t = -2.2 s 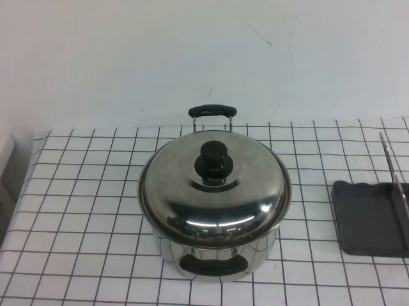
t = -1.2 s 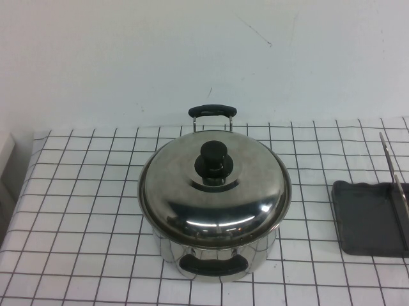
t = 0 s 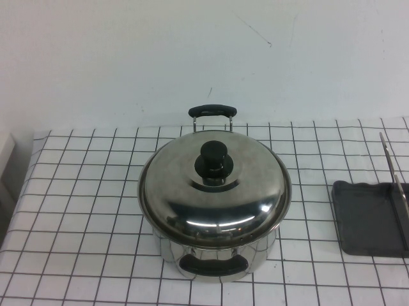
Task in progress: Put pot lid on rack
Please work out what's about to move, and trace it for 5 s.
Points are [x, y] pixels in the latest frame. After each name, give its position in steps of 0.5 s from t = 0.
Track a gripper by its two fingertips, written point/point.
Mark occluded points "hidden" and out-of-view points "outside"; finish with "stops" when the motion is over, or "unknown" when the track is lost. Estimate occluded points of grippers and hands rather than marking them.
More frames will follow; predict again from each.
steel pot lid with black knob: [215, 186] [215, 186] [215, 186] [215, 186] [213, 183] [212, 159] [238, 113] [274, 128] [309, 143] [312, 114] [315, 104]
robot's left gripper: outside outside [151, 120]/[195, 140] [204, 130]/[244, 145] [208, 133]/[239, 142] [215, 86]/[235, 95] [223, 40]/[239, 29] [287, 91]/[293, 80] [285, 83]/[294, 76] [283, 57]/[293, 52] [290, 33]/[301, 28]

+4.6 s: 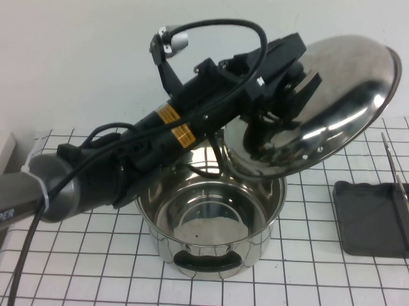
steel pot lid with black knob: [313, 108] [316, 103] [321, 96] [342, 84] [382, 86] [406, 124] [405, 145] [404, 171] [405, 173] stops
dark lid rack with wire supports: [374, 215] [374, 215] [374, 215] [374, 215] [374, 215] [374, 215] [374, 215] [372, 225] stops
robot's left gripper: [287, 43]/[297, 38] [290, 34]/[301, 28] [291, 34]/[301, 28] [291, 46]/[303, 42] [232, 48]/[243, 48] [212, 98]/[212, 98] [210, 122]/[210, 122] [210, 123]/[210, 123] [204, 131]/[204, 131] [181, 124]/[181, 124] [59, 177]/[59, 177]
robot's right gripper: outside [405, 62]/[408, 82] [369, 46]/[373, 64] [348, 57]/[348, 60] [370, 61]/[372, 61] outside [402, 138]/[406, 137] outside outside outside outside

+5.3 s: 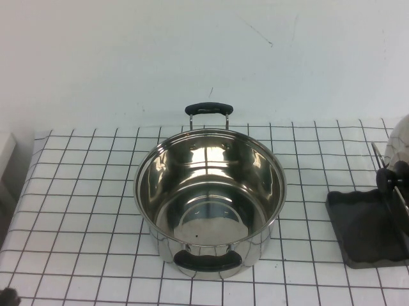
robot's left gripper: outside [3, 283]/[3, 283] [14, 292]/[15, 292] stops

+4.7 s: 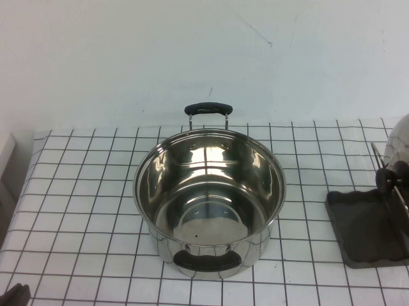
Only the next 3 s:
robot's left gripper: [17, 293]/[18, 293] [5, 289]/[5, 289] outside outside outside outside outside

